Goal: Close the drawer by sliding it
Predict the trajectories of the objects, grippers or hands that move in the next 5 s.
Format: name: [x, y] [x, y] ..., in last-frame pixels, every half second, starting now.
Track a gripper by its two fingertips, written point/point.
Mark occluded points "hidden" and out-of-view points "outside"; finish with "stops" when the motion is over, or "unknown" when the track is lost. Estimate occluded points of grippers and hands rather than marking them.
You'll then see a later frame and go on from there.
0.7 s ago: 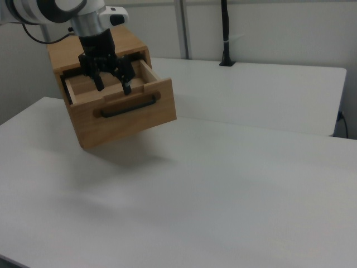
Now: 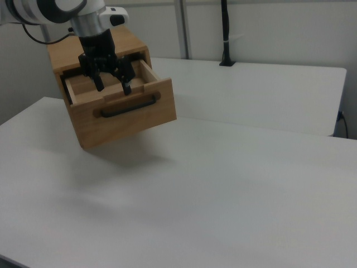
wooden drawer with black handle: [119, 102] [119, 102] [119, 102] [119, 101] [118, 100] [114, 94] [111, 89] [108, 85] [108, 83] stops
gripper: [127, 93]/[103, 90] [129, 94]/[102, 93] [132, 104]/[106, 105] [131, 117]/[131, 117] [133, 122]/[132, 122] [136, 112]/[136, 111] [128, 100]/[128, 99] [121, 90]/[121, 90] [120, 91]/[120, 91] [122, 88]/[122, 88] [122, 95]/[122, 94]

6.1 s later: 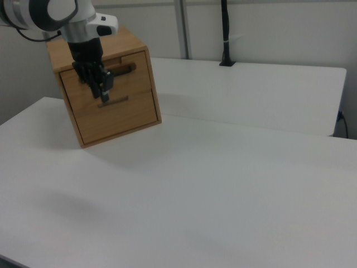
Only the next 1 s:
gripper: [105, 100]/[98, 97] [125, 99]/[99, 95] [127, 99]/[101, 97]

